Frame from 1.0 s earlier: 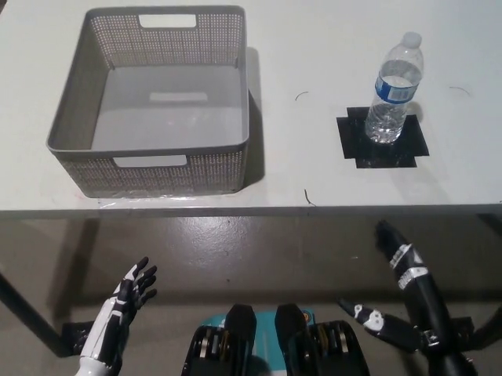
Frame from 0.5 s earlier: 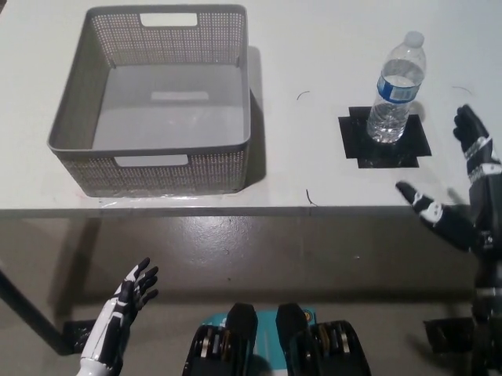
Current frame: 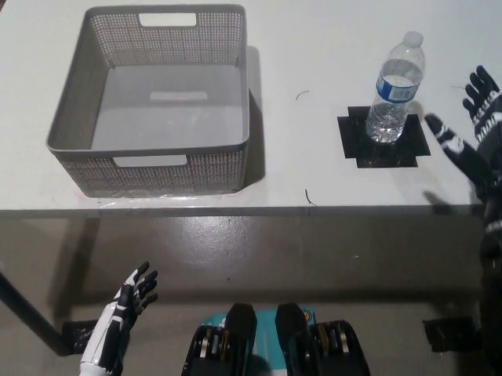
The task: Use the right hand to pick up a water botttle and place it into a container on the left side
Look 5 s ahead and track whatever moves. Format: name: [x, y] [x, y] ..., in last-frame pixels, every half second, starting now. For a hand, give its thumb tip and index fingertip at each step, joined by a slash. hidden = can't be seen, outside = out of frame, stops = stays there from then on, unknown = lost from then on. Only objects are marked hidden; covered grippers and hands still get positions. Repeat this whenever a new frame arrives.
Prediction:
clear water bottle with blue label: [396, 89] [396, 89] [395, 89] [388, 87] [379, 89] [359, 57] [299, 3] [201, 2] [193, 76] [215, 121] [215, 121]
left robot hand: [127, 286]/[147, 263] [126, 289]/[148, 265] [125, 288]/[148, 263] [125, 288]/[149, 263] [125, 287]/[150, 262] [125, 287]/[149, 262] [126, 286]/[151, 261] [129, 284]/[155, 259] [133, 277]/[159, 252] [147, 271]/[173, 248] [147, 271]/[174, 248]
right robot hand: [427, 117]/[479, 67] [395, 100]/[433, 78] [377, 97]/[414, 79] [369, 60]/[397, 45] [378, 37]/[375, 23] [369, 12]/[366, 6] [316, 0]/[314, 0] [196, 0]/[200, 0] [147, 5]/[172, 0] [136, 28]/[184, 0] [171, 0]/[217, 0]

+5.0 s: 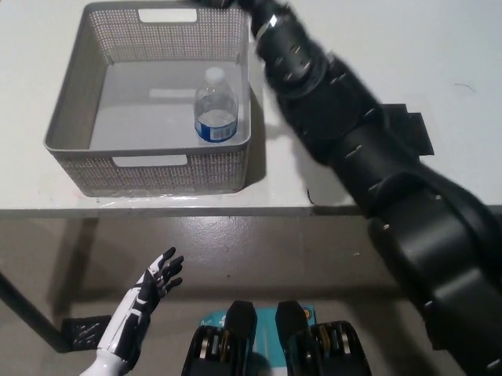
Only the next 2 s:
right robot hand: [171, 0]/[217, 0] [219, 0]/[289, 0] [339, 247]/[381, 179] [363, 291]/[404, 233] [366, 288]/[406, 234]

